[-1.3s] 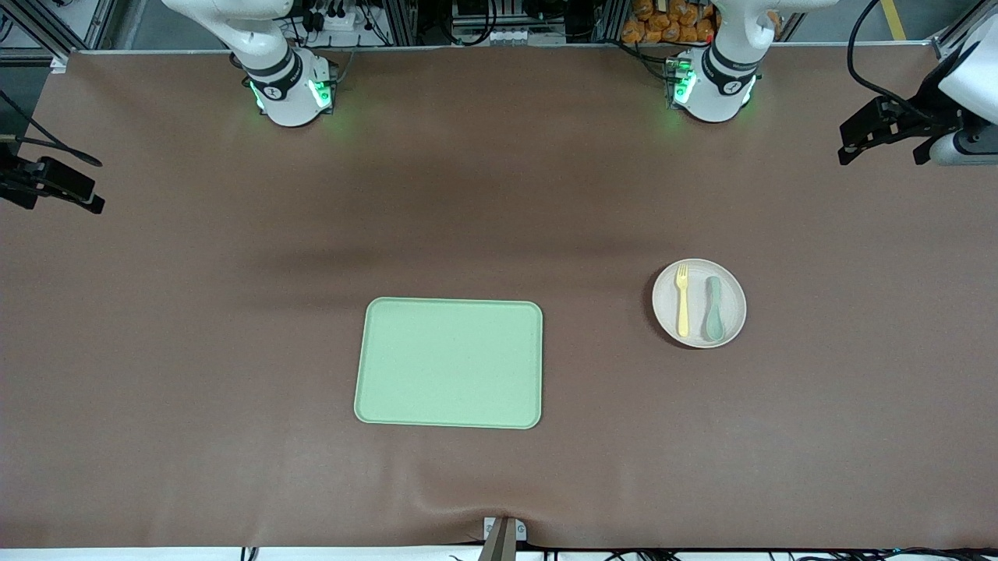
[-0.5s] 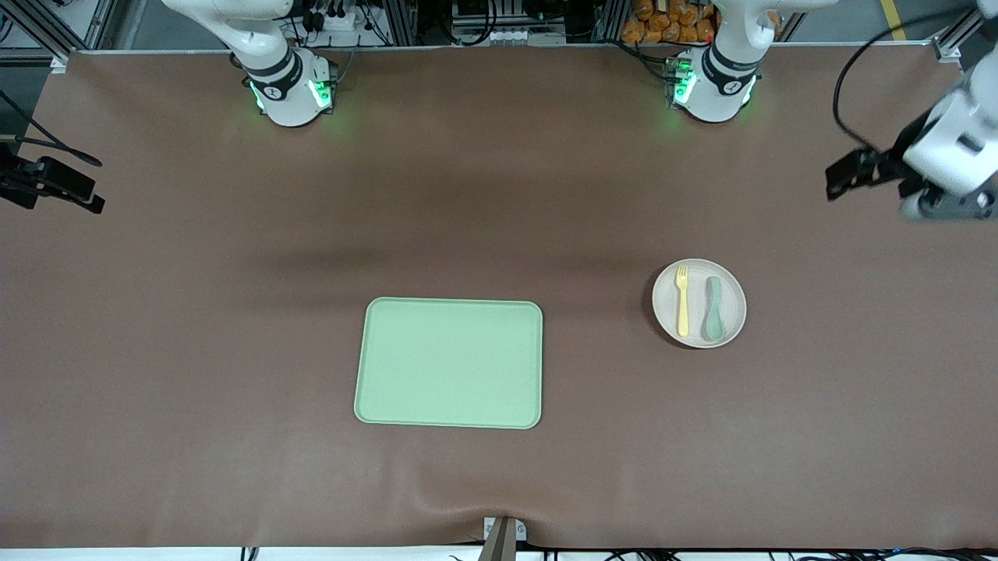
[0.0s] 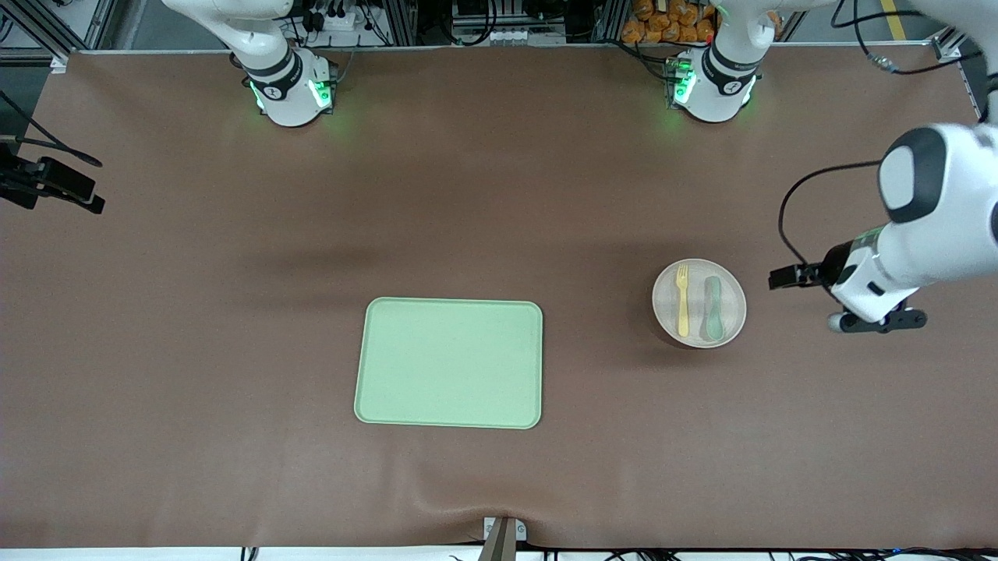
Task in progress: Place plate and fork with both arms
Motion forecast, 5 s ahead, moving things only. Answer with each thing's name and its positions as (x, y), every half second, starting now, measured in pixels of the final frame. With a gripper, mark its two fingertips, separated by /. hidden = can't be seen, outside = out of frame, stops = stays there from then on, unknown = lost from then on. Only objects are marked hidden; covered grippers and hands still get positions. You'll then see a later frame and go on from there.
round beige plate: (699, 304) (699, 304) (699, 304) (699, 304) (699, 304) (696, 306) (682, 311) (630, 316) (547, 319) (490, 329) (481, 352)
yellow fork: (683, 301) (683, 301) (683, 301) (683, 301) (683, 301) (679, 303) (666, 309) (614, 314) (533, 318) (477, 328) (468, 352)
pale green spoon: (714, 309) (714, 309) (714, 309) (714, 309) (714, 309) (711, 311) (699, 315) (649, 320) (567, 323) (509, 331) (499, 353)
robot's left gripper: (772, 284)/(820, 281) (737, 293)/(773, 290) (730, 301)/(760, 298) (727, 301)/(752, 298) (728, 302)/(743, 300) (731, 301)/(734, 301) (719, 303)/(721, 303) (684, 315)/(685, 315) (578, 302)/(580, 302) (522, 315)/(524, 315) (520, 340)/(523, 340)

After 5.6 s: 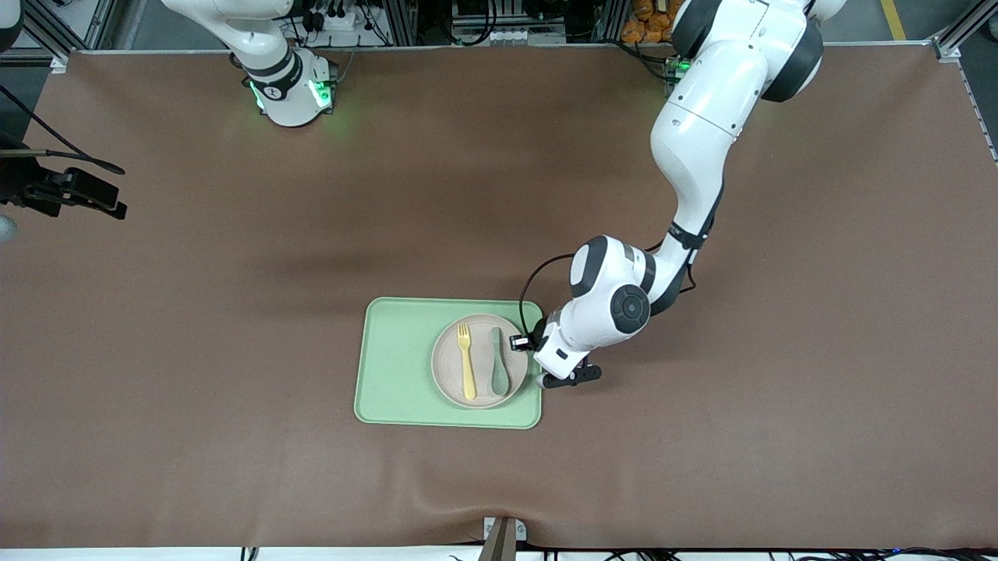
robot's left gripper: (517, 346)/(519, 346) (500, 344)/(519, 342) (512, 337)/(553, 331) (649, 283)/(704, 275) (728, 226)/(791, 220) (767, 216)/(830, 209) (792, 212)/(855, 203) (796, 207)/(859, 198) (794, 205)/(858, 195) (797, 187)/(862, 180) (819, 188)/(885, 184)
robot's right gripper: (61, 211)/(123, 213) (69, 214)/(130, 216) (109, 222)/(167, 220) (171, 261)/(226, 256) (278, 324)/(330, 319) (360, 348)/(407, 344) (405, 368)/(448, 360) (443, 363)/(475, 354) stops

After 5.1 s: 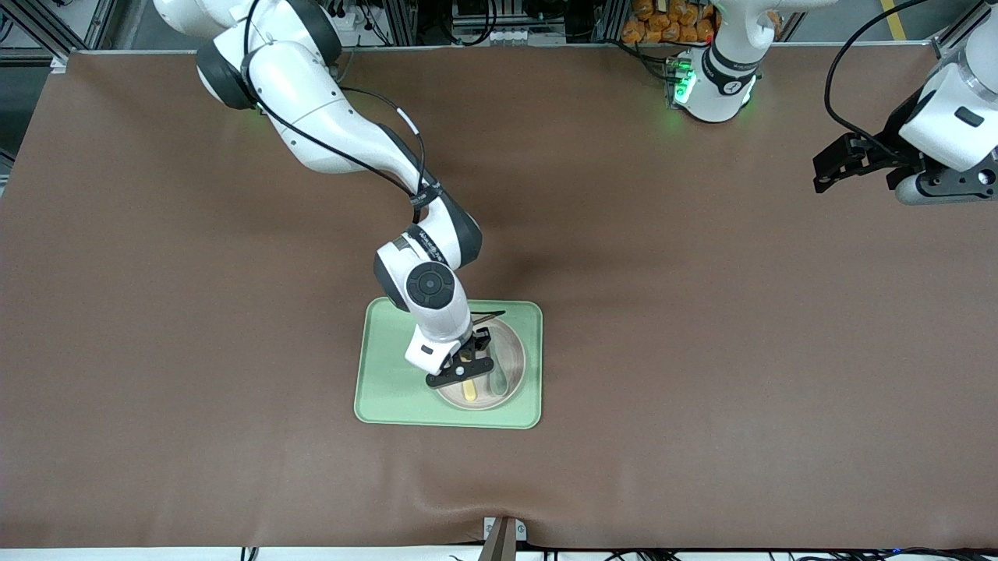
yellow fork: (463, 363) (467, 363) (462, 368) (424, 380) (401, 380) (398, 372) stops
robot's right gripper: (450, 360)/(469, 355) (459, 359)/(465, 358) (458, 362)/(464, 360) (419, 378)/(426, 378) (397, 372)/(403, 372) (393, 366)/(400, 365) (365, 374)/(401, 372) (263, 369)/(311, 372) (172, 330)/(225, 335) (129, 255)/(183, 261) (95, 209)/(151, 214)

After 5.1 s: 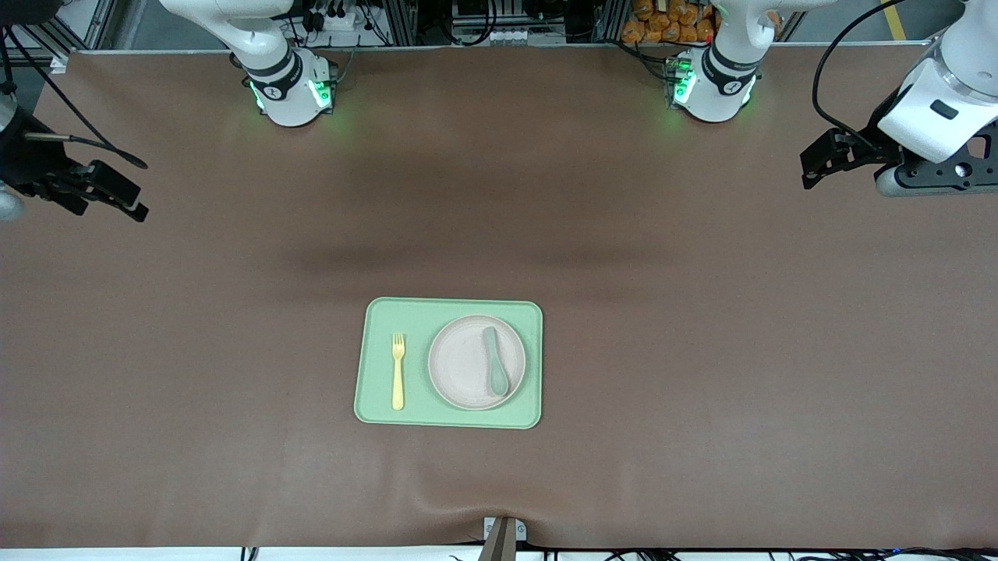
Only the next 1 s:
robot's right gripper: (87, 211)/(144, 216) (57, 215)/(116, 222) (51, 218)/(114, 222)

